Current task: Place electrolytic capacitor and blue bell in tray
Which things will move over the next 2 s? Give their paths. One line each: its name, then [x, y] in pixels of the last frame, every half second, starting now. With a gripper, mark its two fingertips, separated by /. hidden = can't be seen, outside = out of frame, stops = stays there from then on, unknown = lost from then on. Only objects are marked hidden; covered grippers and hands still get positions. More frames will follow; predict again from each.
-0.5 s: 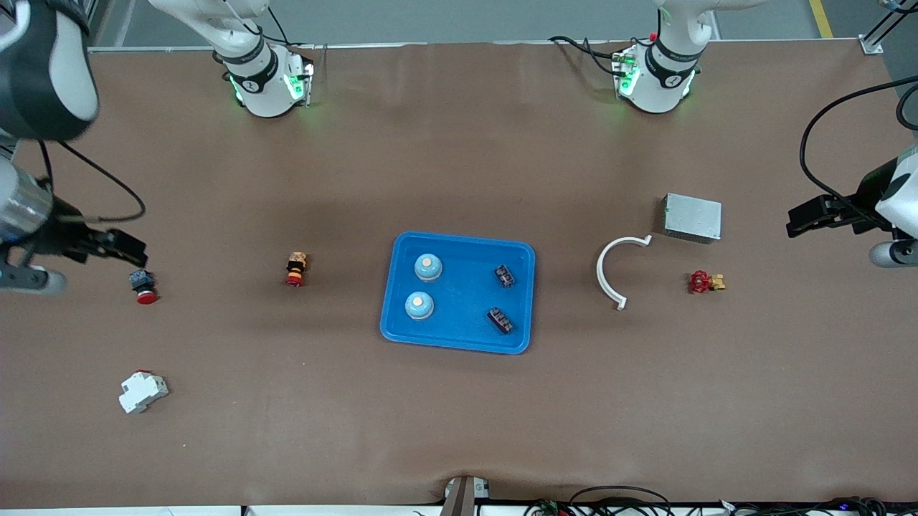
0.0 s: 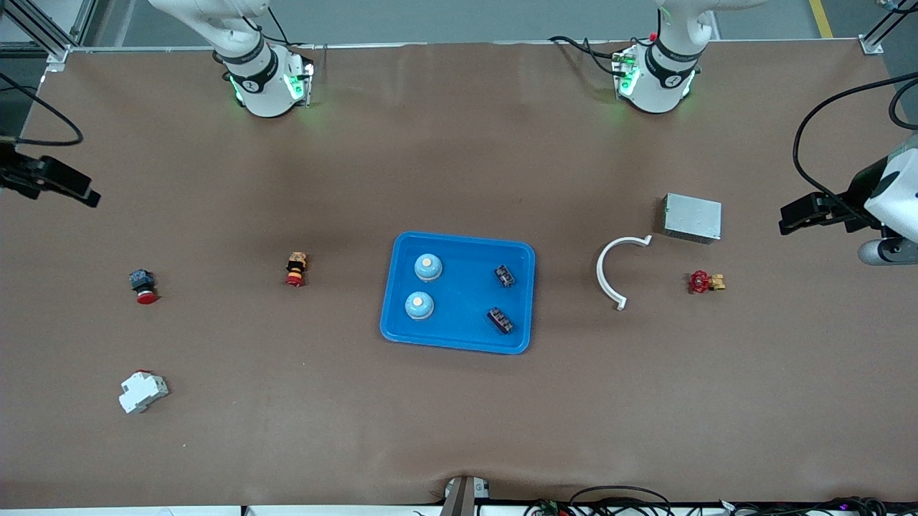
robot's right gripper: [43, 195]/[98, 202] [25, 170]/[81, 178] stops

